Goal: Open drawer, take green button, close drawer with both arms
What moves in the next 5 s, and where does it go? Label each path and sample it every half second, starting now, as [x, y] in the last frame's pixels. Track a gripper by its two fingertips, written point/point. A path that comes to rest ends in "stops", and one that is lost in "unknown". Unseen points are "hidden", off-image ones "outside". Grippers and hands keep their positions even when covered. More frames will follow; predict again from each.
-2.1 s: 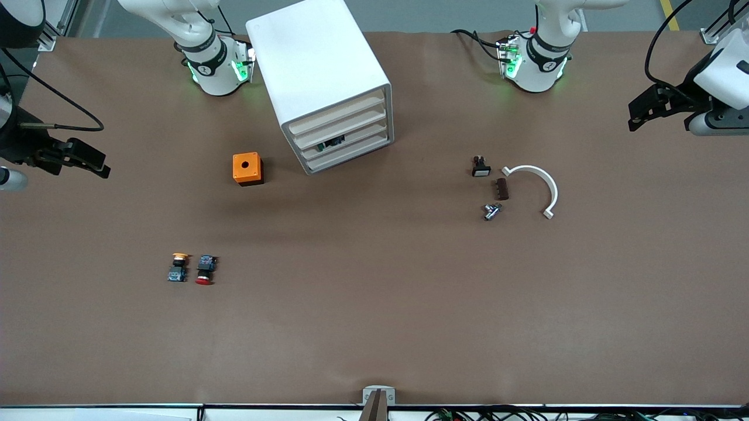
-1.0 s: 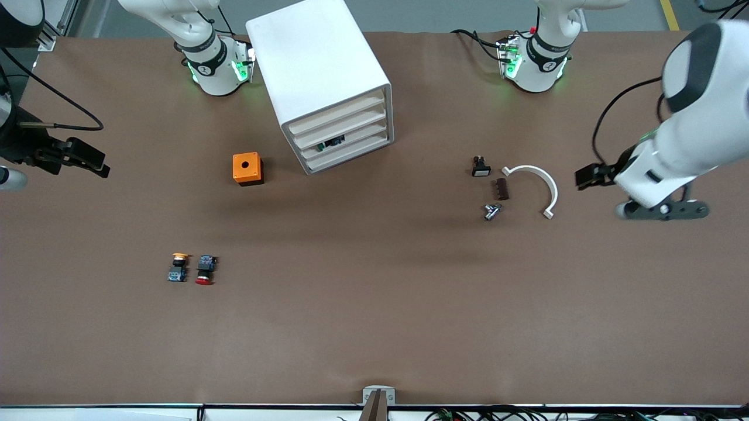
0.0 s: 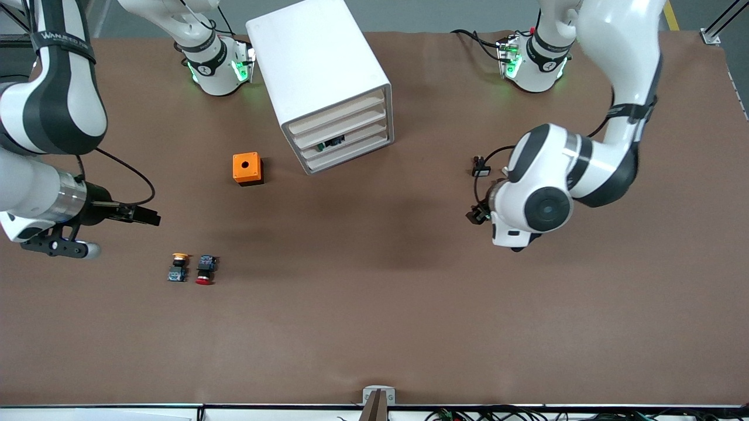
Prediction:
green push button: [331, 143] [331, 143] [331, 143] [331, 143] [331, 143] [331, 143] [331, 143] [338, 156] [345, 172] [351, 185] [351, 185]
white drawer: [332, 118] [332, 118] [332, 118] [332, 118] [332, 118] [332, 118] [332, 118] [339, 132] [347, 147] [353, 159] [353, 159]
robot's left gripper: [475, 208]/[502, 184] [443, 204]/[459, 174] [423, 194]/[431, 164] [410, 189]/[413, 159] [396, 181]/[393, 156] [379, 164]/[372, 146] [362, 143]/[356, 127] [357, 132]/[355, 129] [367, 154]/[366, 152] [378, 183]/[377, 174] [405, 216]/[401, 189]
robot's right gripper: [120, 215]/[157, 220] [149, 208]/[183, 220] [170, 204]/[202, 219] [196, 198]/[227, 216] [209, 193]/[236, 216] [217, 190]/[241, 215] [239, 183]/[261, 210] [267, 178]/[288, 207] [293, 175]/[312, 205] [319, 171]/[337, 200] [341, 167]/[357, 193]

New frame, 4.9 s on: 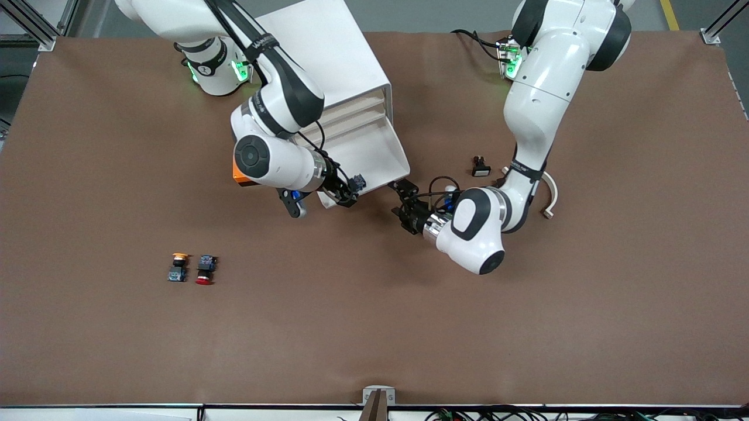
green push button: [351, 185] [351, 185] [349, 186] [348, 189] [277, 231] [227, 261] [231, 263] stops
white drawer: [353, 159] [353, 159] [353, 159] [353, 159] [353, 159] [353, 159] [353, 159] [353, 159] [353, 159] [347, 146] [334, 122]
robot's left gripper: [394, 208]/[391, 185] [437, 231]/[433, 200] [472, 242]/[474, 206] [486, 243]/[495, 206] [494, 243]/[508, 207] [484, 238]/[508, 208] [448, 241]/[475, 219] [404, 237]/[433, 221] [382, 220]/[412, 209] [359, 189]/[388, 180] [342, 162]/[370, 153]
robot's right gripper: [338, 167]/[355, 194] [345, 167]/[361, 191] [349, 171]/[359, 187] [353, 177]/[360, 188] [288, 217]/[300, 225] [216, 253]/[230, 255] [225, 255]/[238, 256] [224, 260]/[242, 262] [163, 266]/[198, 271] [70, 225]/[113, 229] [36, 179]/[83, 183]

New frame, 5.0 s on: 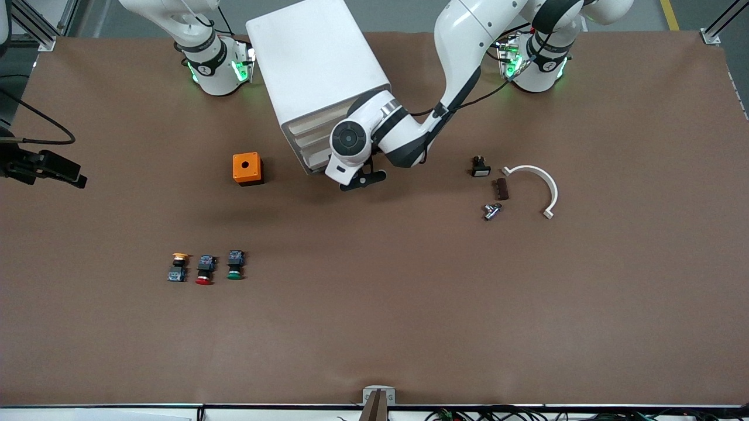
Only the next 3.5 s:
robot's left gripper: [341, 161]/[370, 152] [337, 158]/[365, 149] [404, 237]/[435, 223] [493, 256]/[531, 239] [590, 216]/[635, 200] [623, 168]/[671, 158] [625, 133]/[674, 124] [612, 128]/[662, 121]
robot's right gripper: [36, 180]/[83, 183] [38, 168]/[86, 170] [48, 155]/[94, 157] [48, 155]/[94, 157] [55, 155]/[102, 156] [50, 155]/[97, 157] stops

